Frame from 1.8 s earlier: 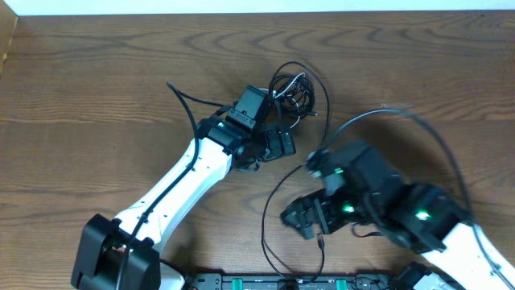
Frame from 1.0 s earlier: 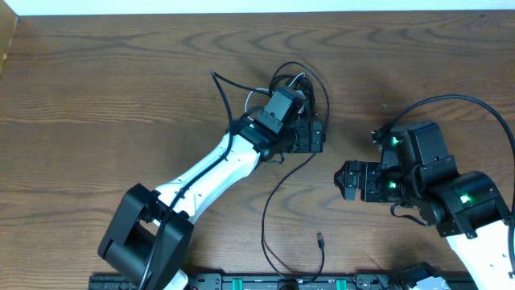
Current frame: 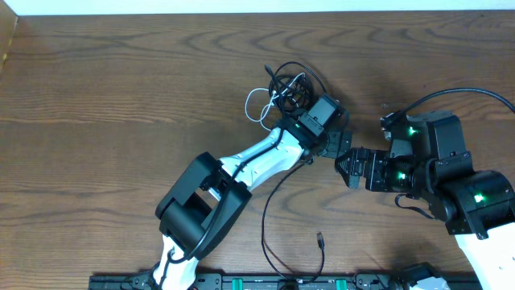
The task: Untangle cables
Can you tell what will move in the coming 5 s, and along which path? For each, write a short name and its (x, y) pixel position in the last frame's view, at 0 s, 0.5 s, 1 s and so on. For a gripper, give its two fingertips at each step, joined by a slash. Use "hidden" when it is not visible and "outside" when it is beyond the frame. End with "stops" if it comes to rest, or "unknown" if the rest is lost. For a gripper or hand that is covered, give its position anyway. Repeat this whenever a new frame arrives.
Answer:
black cable: (296, 121) (296, 121) (296, 121) (296, 121) (296, 121) (296, 121) (296, 121) (296, 121) (296, 120) (297, 132) (294, 135)
white cable: (271, 101) (271, 101) (271, 101) (271, 101) (271, 101) (271, 101) (271, 101) (271, 101) (271, 101) (273, 105) (289, 126)
robot's left gripper: (314, 139)/(348, 144) (308, 133)/(342, 137) (307, 135)/(340, 139) (307, 136)/(340, 140) (307, 137)/(340, 141) (307, 137)/(340, 141) (309, 133)/(343, 137) (314, 132)/(334, 135) (325, 132)/(327, 132) (336, 93)/(338, 93) (321, 76)/(323, 77)

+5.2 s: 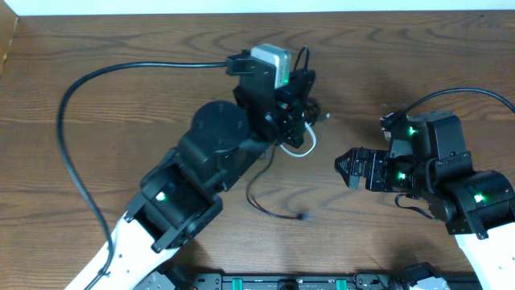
black cable: (291, 133) (285, 140) (284, 147) (285, 153) (285, 153) (287, 151) (288, 144) (283, 133) (278, 122) (264, 127) (271, 132)
white cable: (299, 139) (268, 155) (266, 163) (270, 168) (270, 168) (275, 169) (301, 162) (344, 142) (387, 122) (398, 132) (384, 125)
robot's left gripper: (309, 72)/(311, 73) (278, 58)/(281, 59) (291, 90)/(293, 90) (278, 110)/(280, 110) (276, 114)/(278, 114) (276, 114)/(278, 115) (209, 120)/(211, 120) (133, 130)/(136, 129) (123, 139)/(125, 138) (108, 145)/(110, 144) (104, 147)/(106, 146)
robot's right gripper: (337, 162)/(375, 165) (337, 162)/(375, 165) (336, 162)/(375, 165) (327, 144)/(362, 151) (283, 149)/(316, 157) (281, 160)/(286, 162) (328, 150)/(328, 150) (397, 97)/(397, 97) (417, 109)/(417, 109) (424, 118)/(424, 118) (407, 113)/(407, 113)

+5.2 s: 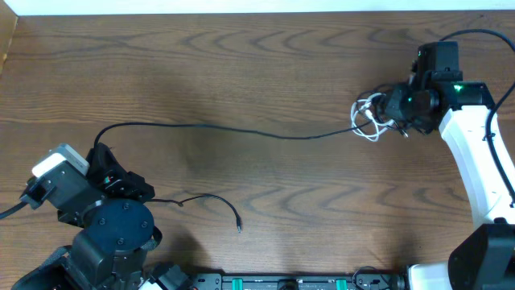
black cable: (278, 135) (286, 137) (287, 148) (289, 159) (294, 168) (294, 169) (291, 171) (300, 164) (317, 137) (326, 128) (332, 141)
white cable: (369, 118) (413, 143) (385, 149) (357, 155) (335, 160) (335, 160) (335, 160) (333, 157) (322, 144) (304, 140) (318, 150)
robot's left gripper: (102, 148)/(104, 147) (101, 154)/(103, 152) (93, 159)/(94, 157) (114, 151)/(115, 150) (148, 144)/(150, 143) (227, 134)/(229, 134) (241, 131)/(242, 132) (218, 145)/(220, 145) (196, 140)/(229, 134) (196, 140)/(237, 133) (195, 141)/(236, 135)
robot's right gripper: (395, 111)/(395, 111) (439, 130)/(439, 130) (408, 114)/(424, 124) (339, 117)/(371, 127) (272, 145)/(305, 138) (233, 149)/(263, 137) (220, 138)/(244, 125) (233, 125)/(233, 125) (305, 47)/(305, 47) (374, 15)/(374, 15) (410, 30)/(410, 30)

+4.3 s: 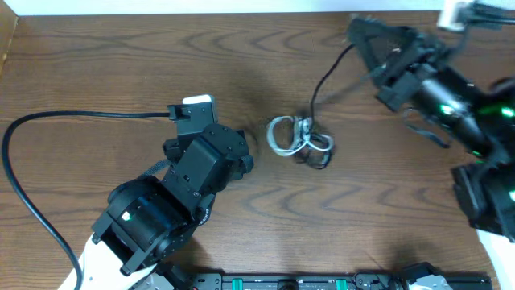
black cable: (323, 122) (330, 136) (336, 149) (339, 157) (338, 155) (337, 156) (336, 156) (330, 150) (315, 149) (298, 157) (291, 156)
white cable: (298, 136) (312, 146) (327, 156) (336, 162) (336, 163) (337, 164) (337, 164) (337, 164) (333, 161) (328, 158) (328, 159)
robot's left gripper: (197, 139)/(237, 132) (195, 141)/(236, 134) (195, 142)/(236, 135) (244, 137)/(287, 149) (294, 135)/(329, 166) (324, 134)/(357, 157) (336, 141)/(347, 148) (294, 115)/(295, 116) (175, 101)/(177, 100) (142, 113)/(144, 113) (140, 114)/(142, 113)
robot's right gripper: (359, 23)/(359, 23) (401, 34)/(401, 34) (432, 14)/(432, 14) (351, 55)/(351, 55) (323, 64)/(323, 64) (311, 66)/(311, 66) (313, 67)/(313, 67) (330, 86)/(375, 92) (335, 116)/(381, 115) (306, 135)/(342, 126) (309, 157)/(345, 152)

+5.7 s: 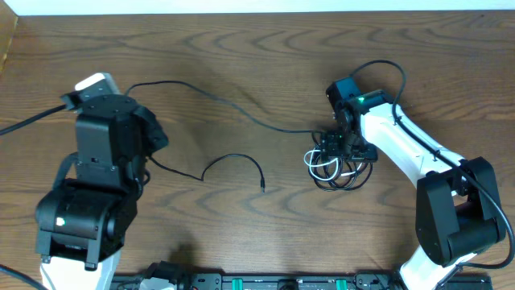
black cable: (290, 151) (273, 145) (276, 142) (274, 141) (274, 141) (274, 141) (274, 141) (274, 141) (278, 140) (286, 136) (286, 132)
white cable: (328, 163) (345, 147) (343, 143) (341, 145) (341, 145) (342, 144) (342, 143) (342, 143) (358, 140) (370, 131) (352, 125)
robot's left gripper: (129, 115)/(131, 114) (72, 140)/(74, 139) (68, 145)/(70, 143) (76, 143)/(77, 141) (80, 142)/(81, 140) stops
robot's right gripper: (328, 159)/(358, 159) (361, 153)/(390, 159) (391, 96)/(422, 104) (344, 127)/(374, 133) (335, 150)/(362, 154) (367, 142)/(397, 147) (345, 131)/(375, 137) (344, 145)/(371, 153) (373, 151)/(400, 160) (432, 91)/(455, 100) (399, 68)/(430, 78)

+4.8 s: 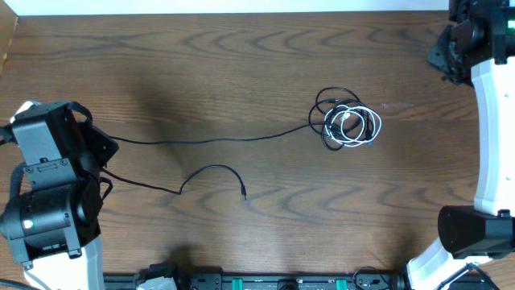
black cable: (286, 132) (286, 132) (286, 132) (286, 132) (279, 131) (268, 129) (272, 100) (282, 92) (292, 109) (297, 117) (290, 121)
white cable: (352, 125) (352, 125) hidden hidden hidden (348, 125) (359, 75) (370, 59) (372, 90) (354, 99) (343, 101)
robot's left gripper: (82, 142)/(83, 140) (84, 141)/(86, 140) (87, 140)/(89, 138) (88, 139)/(89, 138) (99, 137)/(100, 135) (104, 134)/(105, 133) (106, 133)/(107, 132) (106, 135)/(107, 134) (107, 137)/(108, 135) (107, 136)/(109, 135) (139, 110)/(140, 109)
robot's right gripper: (447, 61)/(468, 71) (335, 105)/(360, 108) (310, 142)/(328, 139) (315, 137)/(330, 135) (314, 138)/(327, 137) (326, 128)/(326, 128) (371, 41)/(371, 41) (404, 49)/(404, 49) (409, 62)/(409, 62) (355, 71)/(355, 71) (325, 77)/(325, 77)

